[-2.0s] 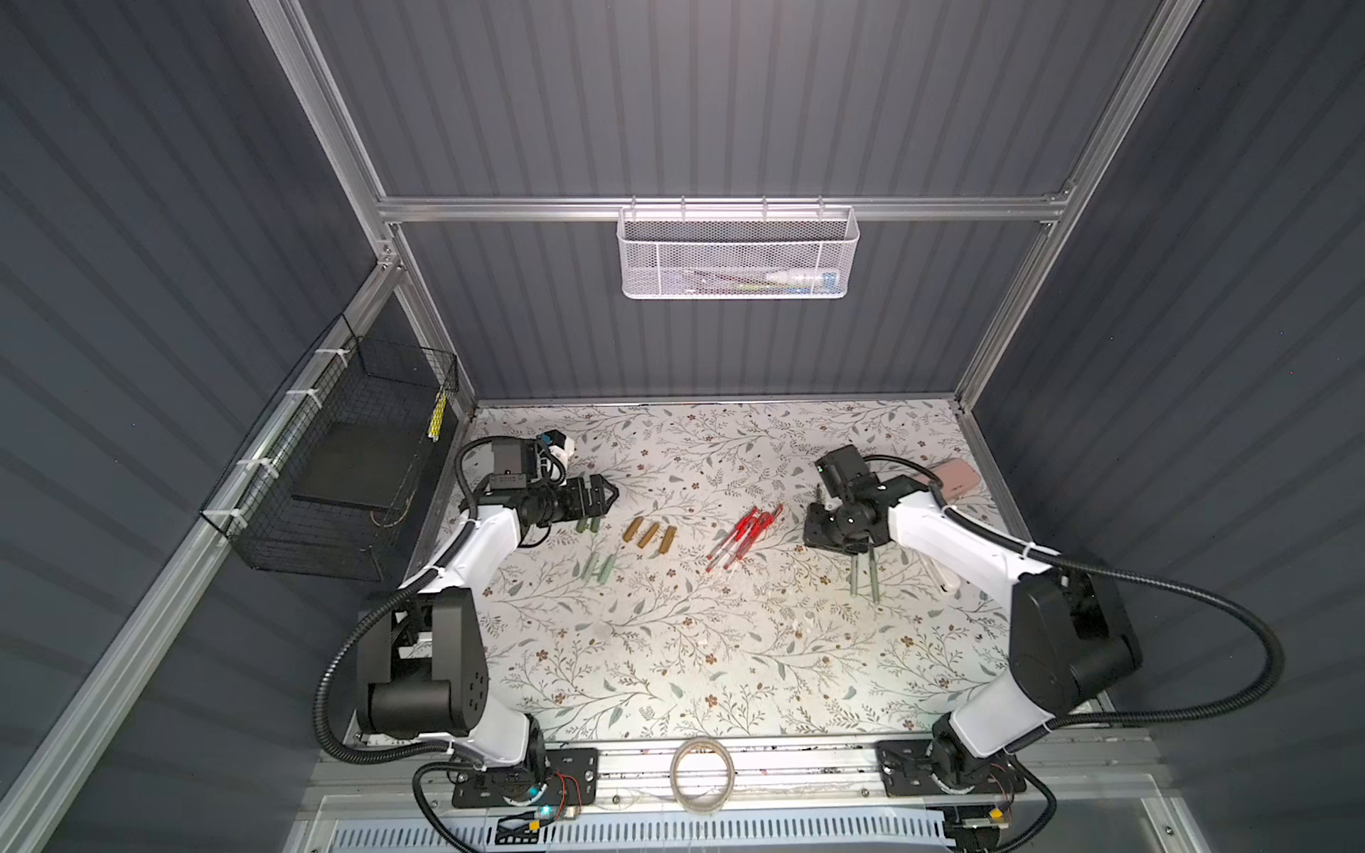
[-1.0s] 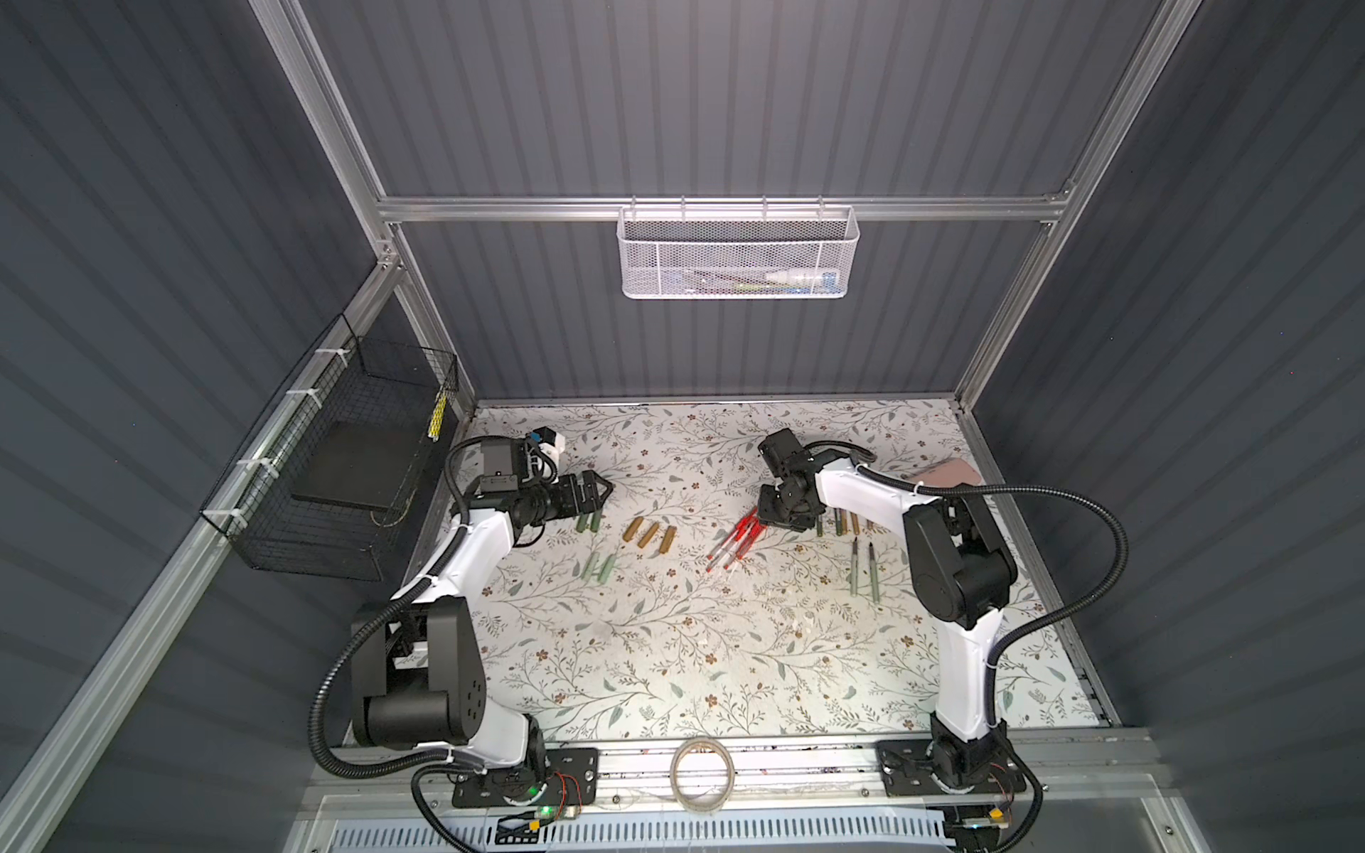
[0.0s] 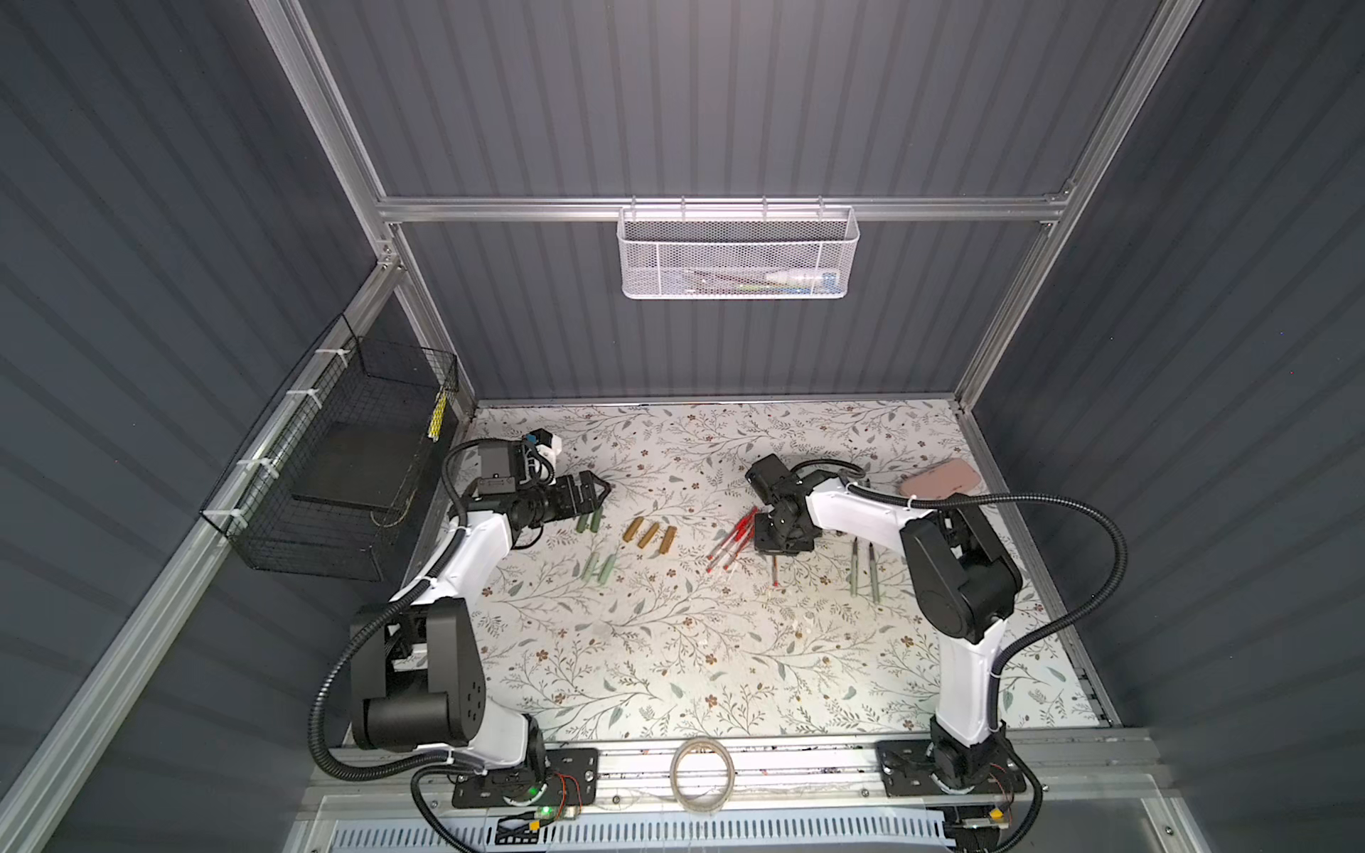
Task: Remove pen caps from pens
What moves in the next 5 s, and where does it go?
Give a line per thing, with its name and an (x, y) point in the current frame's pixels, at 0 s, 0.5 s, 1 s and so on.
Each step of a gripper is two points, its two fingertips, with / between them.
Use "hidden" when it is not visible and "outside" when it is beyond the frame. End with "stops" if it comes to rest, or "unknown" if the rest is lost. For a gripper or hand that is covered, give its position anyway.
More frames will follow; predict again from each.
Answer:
red pen: (774, 554) (787, 558) (775, 537) (738, 531) (717, 530) (710, 530) (710, 531) (708, 531) (708, 536) (722, 573) (760, 575)
clear red pen cap: hidden hidden (770, 497) (732, 495) (710, 493) (704, 494) (703, 494) (702, 493) (700, 496) (667, 470) (654, 488)
robot's left gripper: (567, 499)/(607, 488) (573, 490)/(612, 479) (672, 468)/(698, 469) (702, 490)/(721, 487) (711, 496)/(723, 491) (715, 491)/(720, 488) (715, 492)/(718, 490) (714, 491)/(717, 490) (709, 493)/(712, 492) (693, 475)/(695, 474) (661, 455)/(664, 454)
robot's right gripper: (768, 543)/(774, 544) (783, 552)/(786, 553) (776, 526)/(779, 526) (733, 519)/(736, 519) (710, 519)/(712, 518) (705, 518)/(708, 518) (706, 520)/(709, 520) (699, 525)/(705, 525) (700, 530)/(704, 529) (708, 548)/(711, 547) (740, 578)/(744, 578)

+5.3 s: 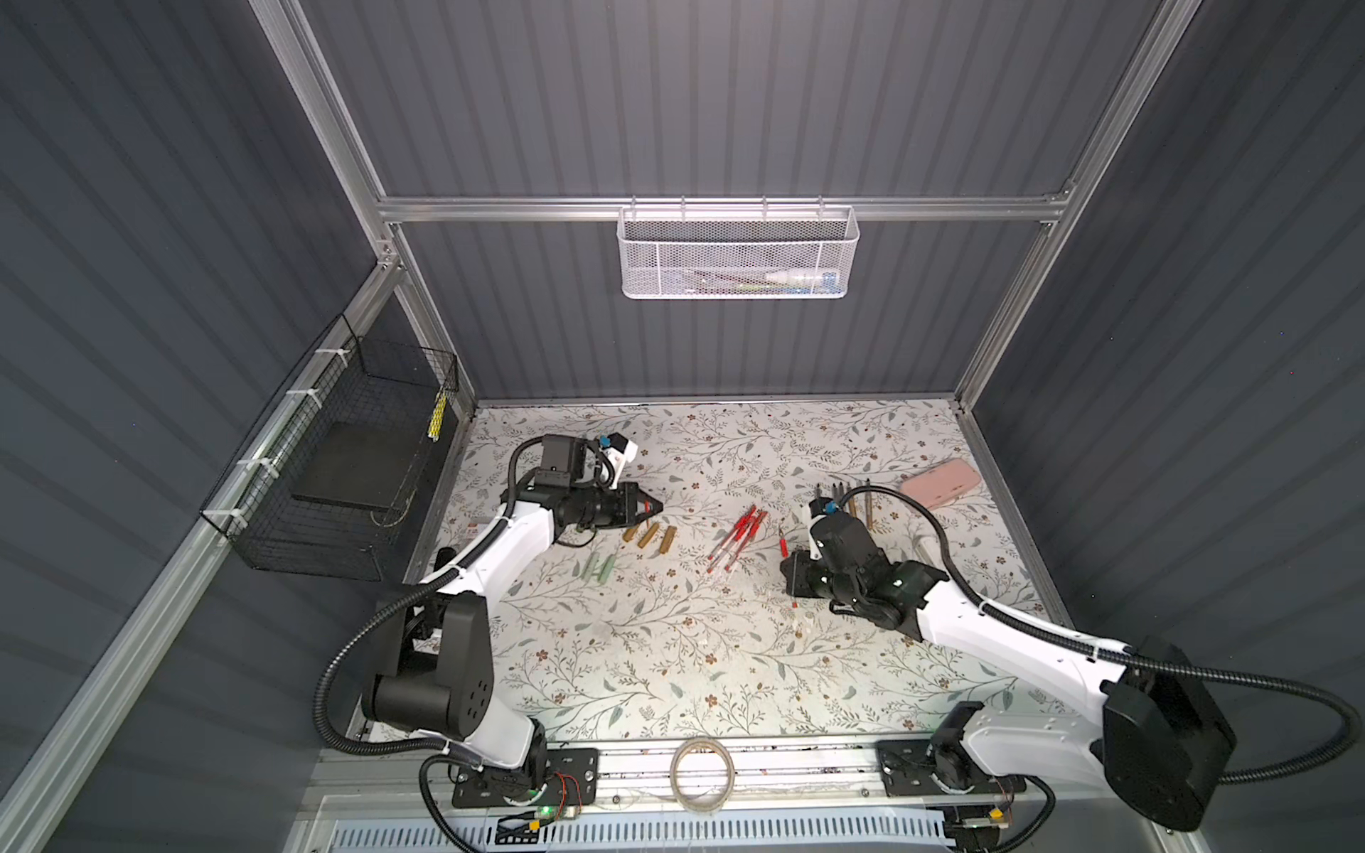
red pen: (787, 569) (834, 561) (840, 573) stops
clear red pen cap: (651, 508) (642, 567) (647, 582) (655, 580) stops
red pen: (747, 540) (747, 540) (747, 540) (747, 540) (747, 540) (747, 540) (747, 540) (747, 540) (747, 540) (759, 548) (772, 557)
robot's left gripper: (657, 509)/(660, 508) (646, 569)/(650, 569) (645, 585)/(648, 585) (635, 576)/(652, 576) (617, 551)/(646, 551) (583, 535)/(620, 528) (573, 533)/(614, 524) stops
robot's right gripper: (782, 562)/(785, 562) (827, 559)/(831, 560) (837, 573)/(840, 574) (836, 568)/(839, 569) (837, 569)/(841, 570) (833, 562)/(844, 566) (797, 537)/(815, 541) (747, 526)/(769, 529) (743, 532)/(766, 534) (743, 532)/(764, 533) (762, 548)/(772, 548)

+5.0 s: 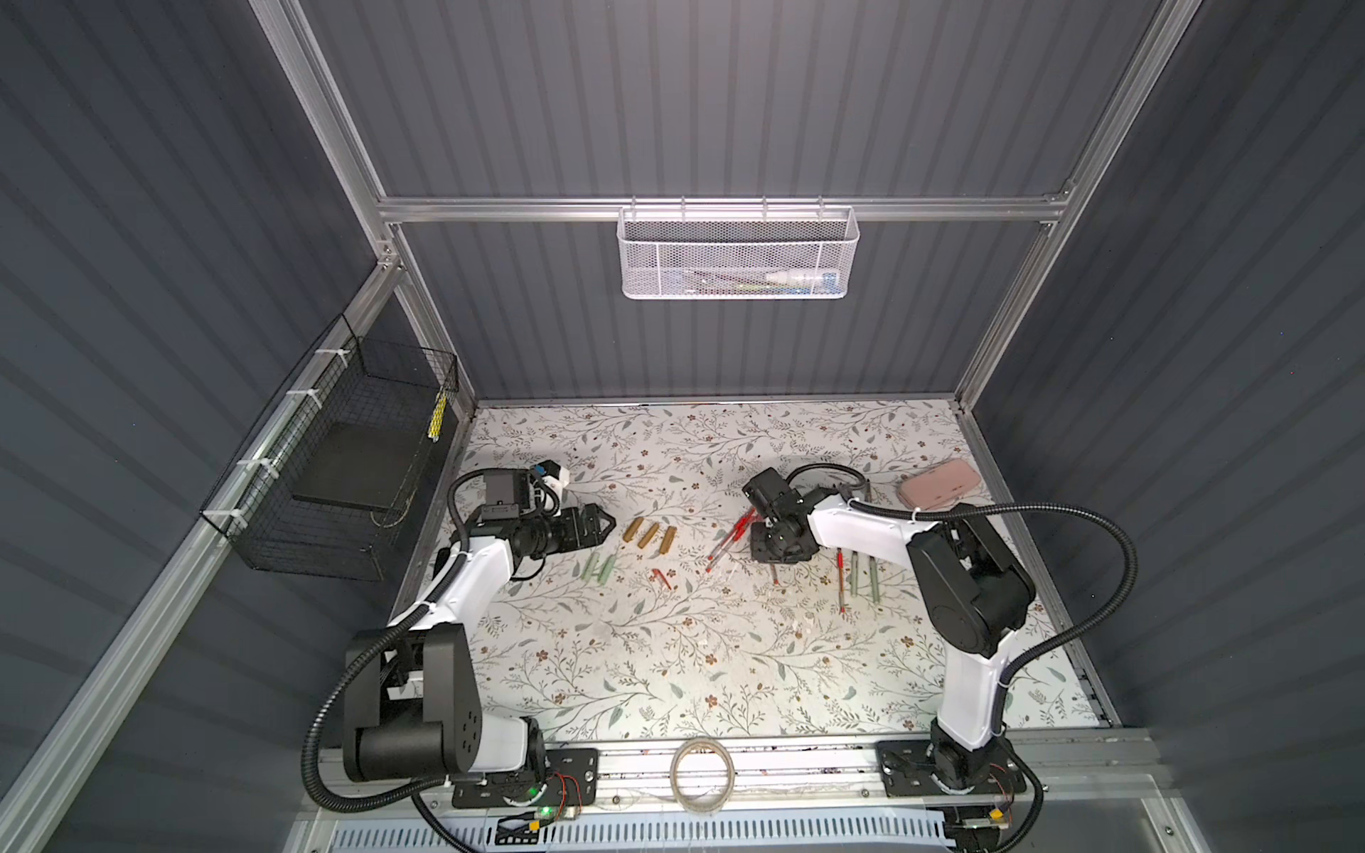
red pen: (772, 557) (760, 548) (748, 540) (736, 531) (710, 535) (701, 534) (700, 535) (701, 537) (708, 553) (732, 587) (766, 582)
clear red pen cap: hidden hidden hidden (725, 495) (703, 500) (694, 500) (692, 501) (694, 502) (691, 507) (652, 480) (643, 515)
robot's left gripper: (572, 533)/(613, 523) (579, 516)/(617, 505) (655, 480)/(684, 474) (682, 497)/(702, 489) (694, 498)/(707, 491) (699, 492)/(705, 489) (701, 492)/(703, 491) (701, 492)/(703, 490) (710, 510)/(712, 509) (652, 466)/(655, 464) (642, 523)/(645, 522)
robot's right gripper: (762, 548)/(772, 548) (774, 558)/(777, 558) (776, 540)/(779, 541) (732, 534)/(734, 534) (705, 534)/(707, 534) (697, 530)/(699, 530) (695, 533)/(698, 532) (688, 535)/(690, 535) (701, 559)/(703, 559) (725, 601)/(727, 601) (764, 576)/(767, 576)

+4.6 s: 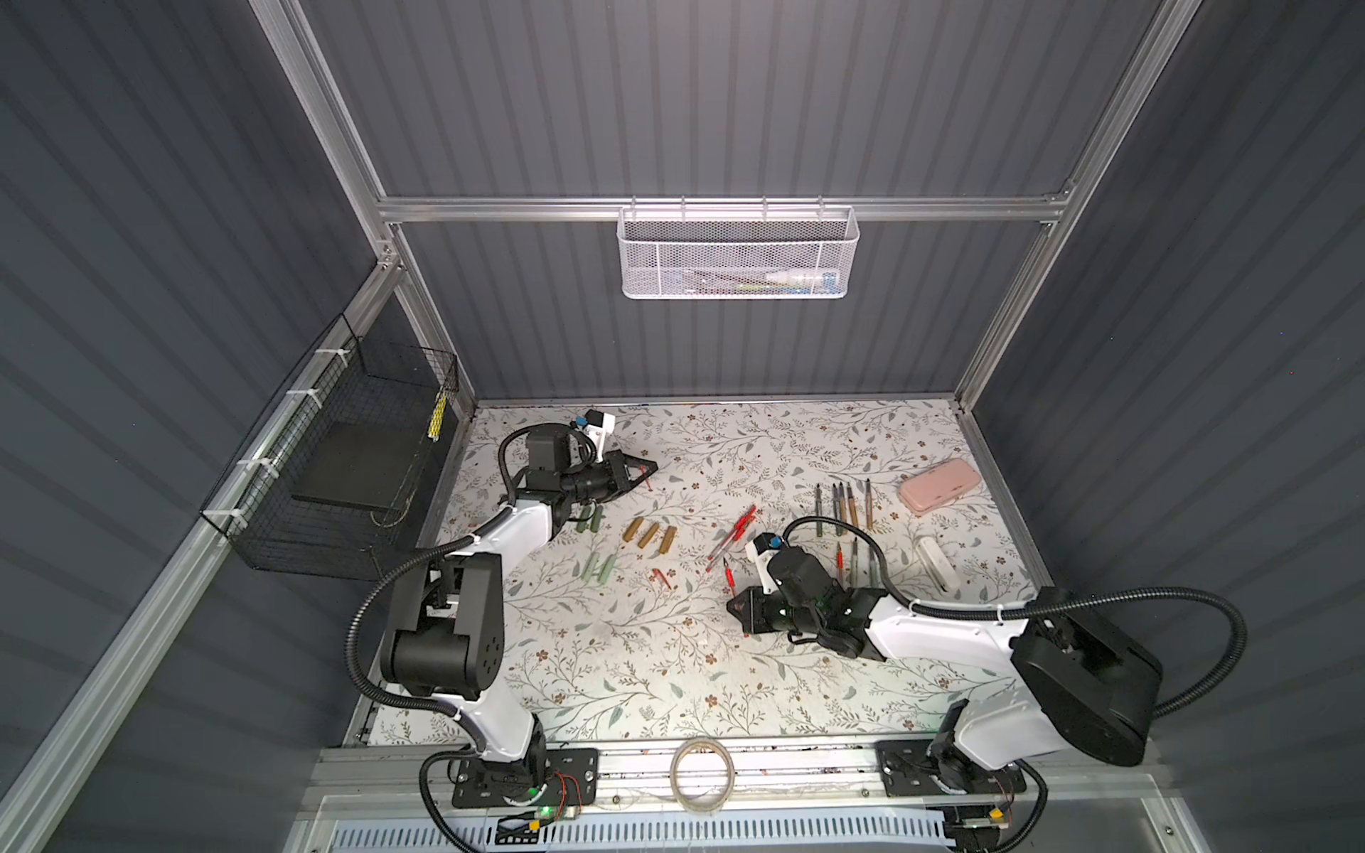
red pen: (736, 593) (771, 580) (806, 568) (819, 574) stops
clear red pen cap: (644, 473) (643, 521) (642, 568) (647, 579) stops
robot's left gripper: (653, 468)/(655, 466) (641, 539)/(644, 538) (644, 572)/(648, 570) (641, 582)/(648, 578) (631, 574)/(650, 565) (586, 537)/(615, 521) (574, 532)/(608, 514) stops
robot's right gripper: (727, 601)/(730, 601) (770, 572)/(773, 573) (799, 571)/(802, 572) (814, 569)/(817, 569) (819, 564)/(822, 565) (819, 563)/(821, 563) (820, 563)/(824, 565) (818, 561)/(826, 563) (807, 540)/(825, 544) (745, 532)/(773, 535) (724, 531)/(753, 531)

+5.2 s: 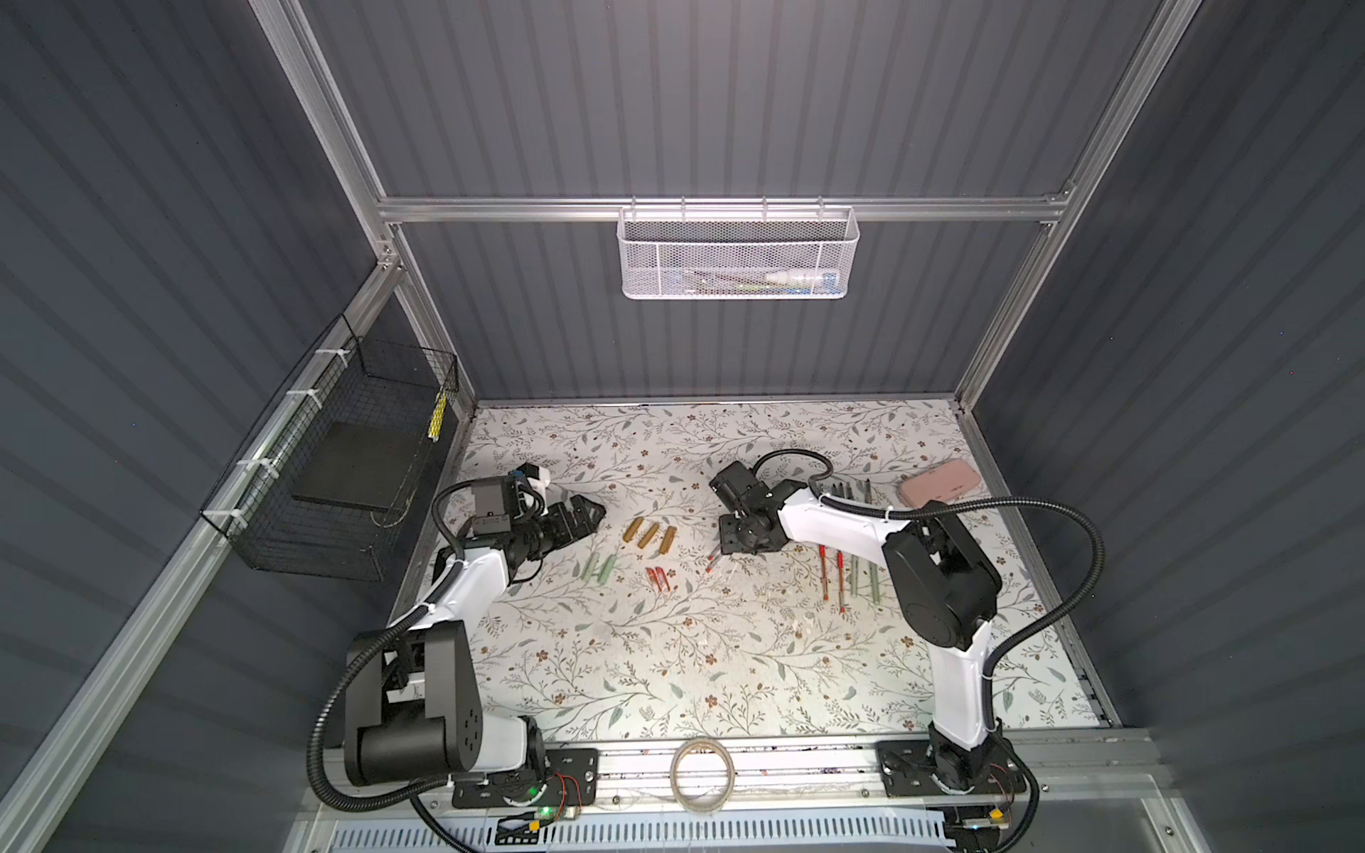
red pen: (732, 537) (736, 546) (754, 554) (776, 560) (781, 534) (757, 522) (722, 526) (702, 529) stops
clear red pen cap: hidden hidden hidden hidden (776, 493) (751, 486) (716, 489) (695, 493) stops
robot's left gripper: (566, 529)/(602, 510) (566, 529)/(602, 510) (566, 529)/(602, 510) (565, 527)/(602, 508) (594, 480)/(626, 467) (662, 484)/(687, 476) (689, 491)/(706, 485) stops
robot's right gripper: (725, 536)/(754, 535) (726, 540)/(754, 538) (748, 553)/(765, 552) (771, 554)/(774, 554) (780, 543)/(783, 543) (758, 527)/(761, 527) (720, 532)/(722, 532) (700, 531)/(703, 531) (696, 534)/(699, 534) stops

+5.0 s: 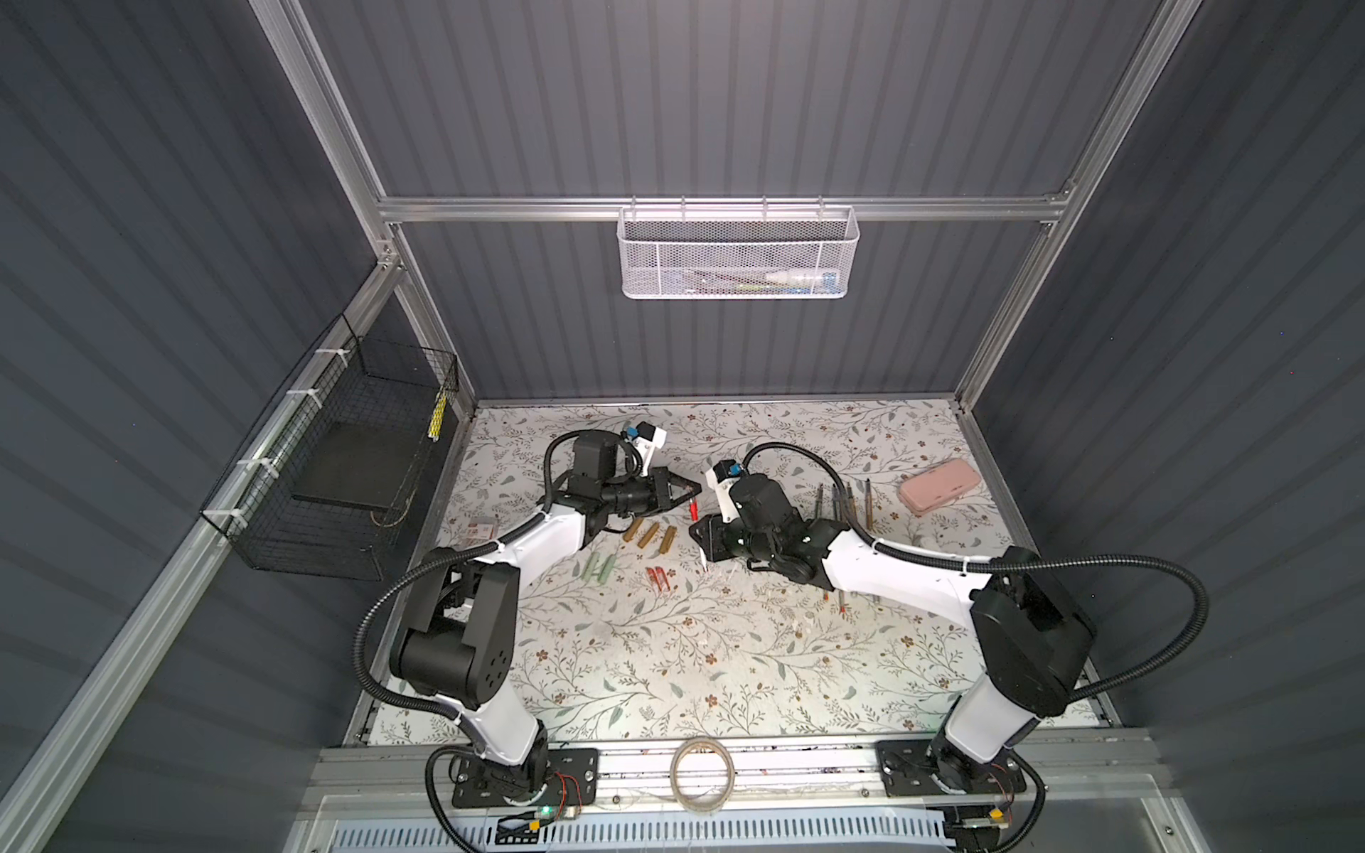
red pen: (697, 533) (713, 557) (728, 581) (748, 586) (771, 578) (795, 570) (806, 565) stops
clear red pen cap: (691, 497) (679, 494) (666, 492) (665, 506) (673, 531) (680, 557) stops
robot's left gripper: (699, 490)/(701, 489) (700, 499)/(702, 498) (658, 464)/(661, 463) (676, 532)/(678, 531) (675, 555)/(678, 553) (675, 567)/(683, 564) (666, 543)/(687, 539) (594, 504)/(626, 492) (584, 501)/(621, 486) (575, 500)/(612, 483) (573, 499)/(609, 482)
robot's right gripper: (689, 526)/(697, 525) (693, 538)/(695, 538) (717, 592)/(720, 592) (752, 558)/(755, 558) (788, 555)/(790, 556) (791, 558)/(794, 558) (797, 555)/(800, 556) (803, 562)/(806, 562) (804, 565)/(807, 566) (802, 562)/(813, 564) (782, 527)/(803, 530)

